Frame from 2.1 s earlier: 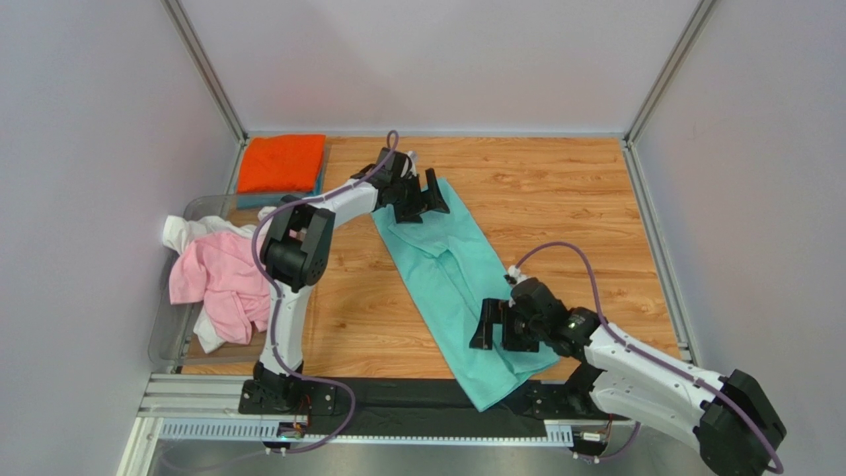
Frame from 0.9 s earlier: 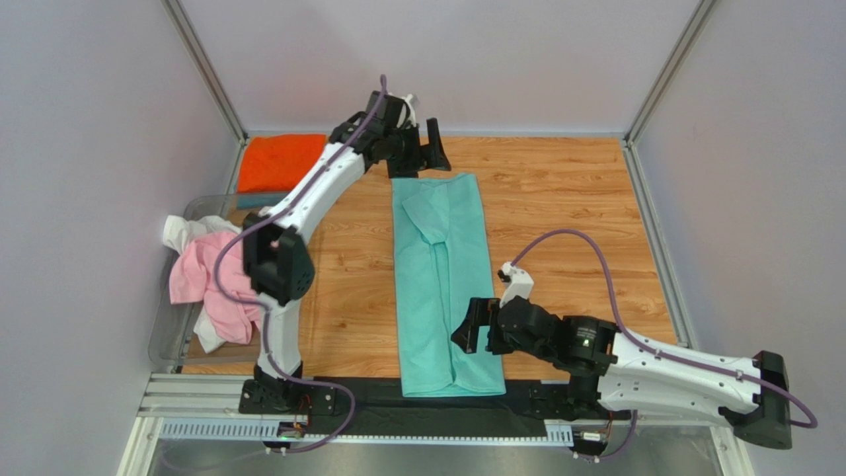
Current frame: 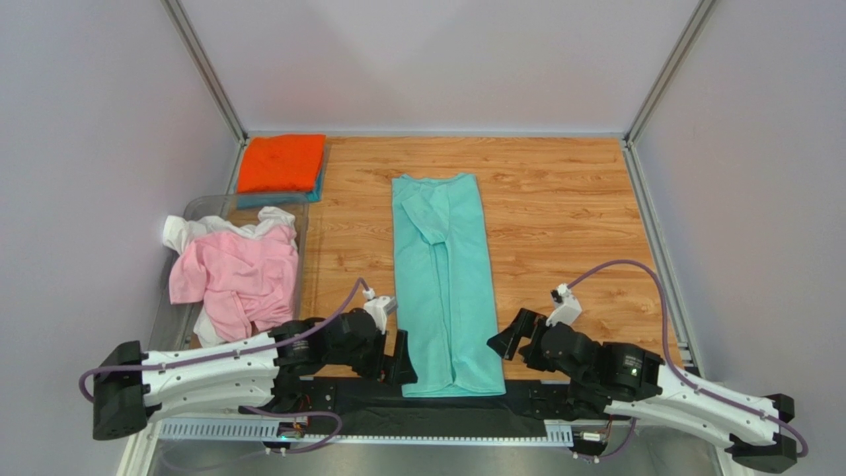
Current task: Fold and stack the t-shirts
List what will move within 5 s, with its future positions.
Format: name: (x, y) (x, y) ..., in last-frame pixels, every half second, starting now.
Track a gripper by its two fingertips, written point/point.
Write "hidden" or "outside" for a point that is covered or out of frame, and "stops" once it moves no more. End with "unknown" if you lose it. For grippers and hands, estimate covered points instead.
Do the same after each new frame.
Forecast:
teal t-shirt: (446, 287) (446, 287) (446, 287) (446, 287) (446, 287) (445, 286) (443, 280) (442, 262) (442, 249) (442, 246) (442, 242)
robot's left gripper: (388, 368)/(417, 377) (400, 384)/(422, 388) (407, 394)/(409, 394) (406, 392)/(406, 392) (404, 392)/(404, 392) (403, 393)/(403, 393) (407, 383)/(407, 383) (413, 326)/(413, 326) (412, 281)/(412, 281) (406, 263)/(406, 263) (402, 252)/(402, 252)
robot's right gripper: (491, 342)/(520, 350) (485, 356)/(519, 363) (485, 357)/(517, 364) (475, 373)/(508, 377) (480, 386)/(503, 386) (490, 394)/(497, 394) (486, 375)/(486, 375) (483, 317)/(483, 317) (477, 268)/(477, 268) (475, 246)/(475, 246) (477, 240)/(477, 240)

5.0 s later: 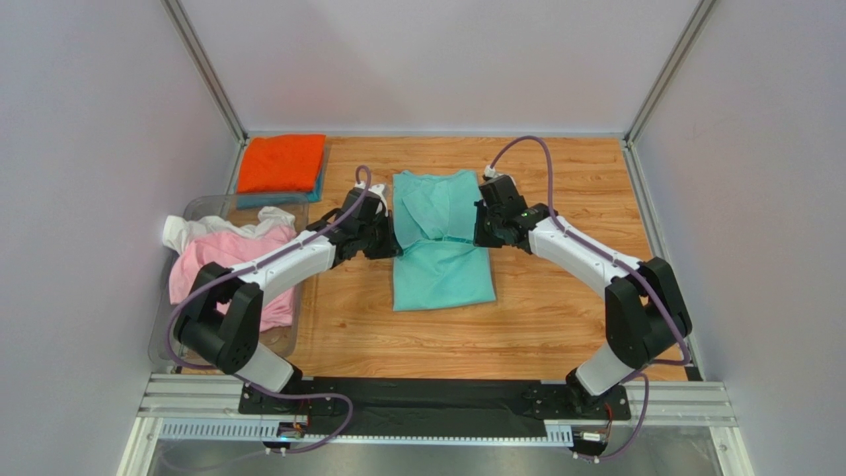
teal t-shirt: (442, 242) (442, 242) (442, 242) (442, 242) (442, 242) (442, 242) (442, 242) (440, 244) (438, 247) (438, 254) (438, 261)
robot's left gripper: (402, 252)/(402, 252) (393, 257)/(412, 255) (388, 252)/(417, 249) (375, 309)/(401, 303) (386, 306)/(408, 299) (394, 303)/(408, 298) (398, 310)/(400, 309) (398, 313)/(398, 313) (397, 315)/(397, 315) (391, 320)/(391, 320) (388, 324)/(388, 324)
robot's right gripper: (477, 240)/(477, 240) (476, 243)/(478, 244) (463, 236)/(498, 241) (477, 287)/(510, 294) (474, 292)/(505, 302) (473, 294)/(504, 304) (470, 290)/(500, 300) (471, 290)/(495, 298) (468, 295)/(487, 301) (470, 309)/(486, 313) (476, 323)/(481, 325)

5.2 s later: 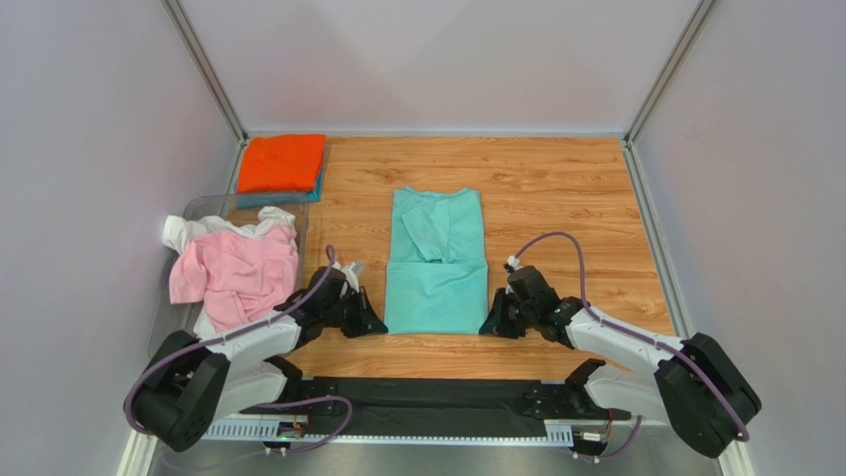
teal t-shirt: (438, 263) (435, 287) (434, 308) (435, 304) (439, 294) (444, 283) stops
robot's left gripper: (386, 330)/(386, 330) (376, 336)/(376, 336) (369, 334)/(369, 334) (371, 316)/(371, 316) (379, 288)/(379, 288) (396, 264)/(396, 264) (401, 250)/(401, 250) (401, 247)/(401, 247) (384, 243)/(414, 238) (400, 247)/(429, 245) (408, 261)/(436, 258)
robot's right gripper: (480, 331)/(482, 331) (486, 346)/(486, 346) (488, 353)/(488, 353) (490, 328)/(490, 328) (495, 300)/(495, 301) (499, 279)/(500, 279) (497, 266)/(498, 267) (492, 258)/(493, 258) (485, 245)/(504, 255) (476, 248)/(503, 258) (467, 246)/(494, 257)

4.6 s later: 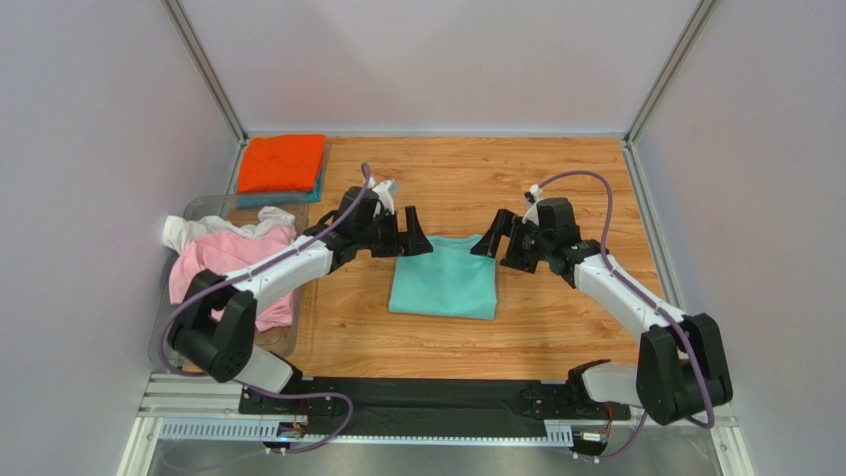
teal t-shirt: (444, 276) (444, 276) (444, 276) (443, 276) (442, 275) (442, 274) (442, 274) (442, 274) (451, 273) (449, 270) (411, 237)
robot's left gripper: (404, 250)/(432, 249) (408, 260)/(436, 257) (410, 257)/(437, 254) (409, 257)/(436, 253) (384, 239)/(414, 238) (349, 274)/(379, 270) (369, 281)/(399, 277) (390, 279)/(416, 276) (410, 275)/(421, 274) (411, 268)/(411, 268) (379, 221)/(379, 221)
robot's right gripper: (473, 249)/(500, 260) (468, 241)/(496, 253) (466, 233)/(494, 243) (459, 243)/(486, 254) (478, 220)/(506, 225) (506, 276)/(534, 282) (505, 286)/(533, 295) stops

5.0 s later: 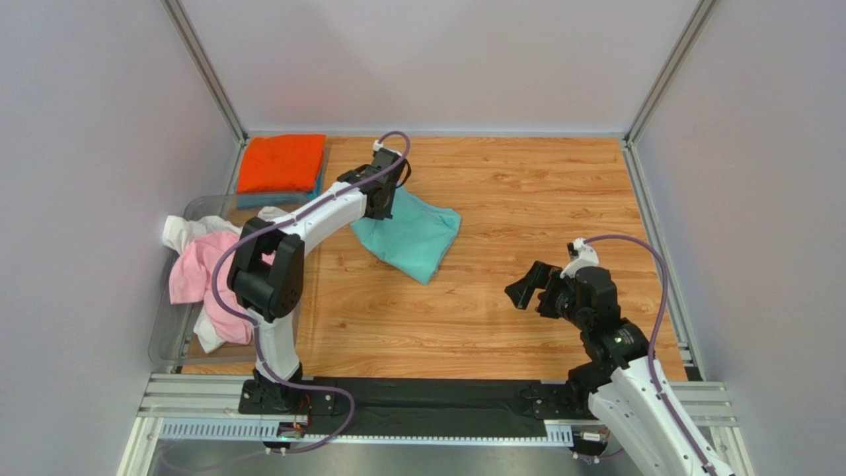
teal t-shirt: (407, 234) (366, 178) (334, 162) (308, 139) (299, 123) (292, 138) (282, 147) (276, 152) stops
robot's left gripper: (375, 213)/(375, 213) (338, 151)/(338, 151) (299, 124)/(299, 124) (285, 105)/(285, 105) (280, 95)/(280, 95) (268, 111)/(268, 111) (249, 131)/(249, 131) (238, 142)/(272, 143) (256, 149)/(291, 148) (291, 164)/(323, 166) (298, 166)/(331, 168)

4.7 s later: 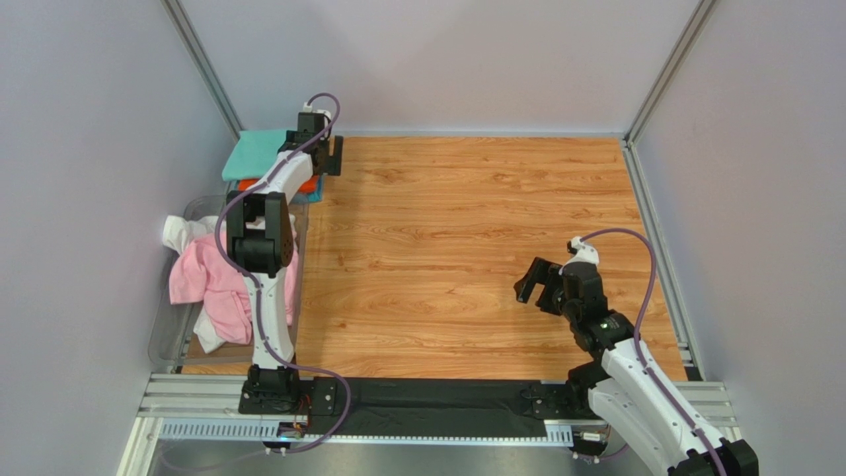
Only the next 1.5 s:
robot's left gripper: (299, 167)/(331, 170) (296, 148)/(331, 145) (337, 206)/(372, 200) (336, 294)/(368, 291)

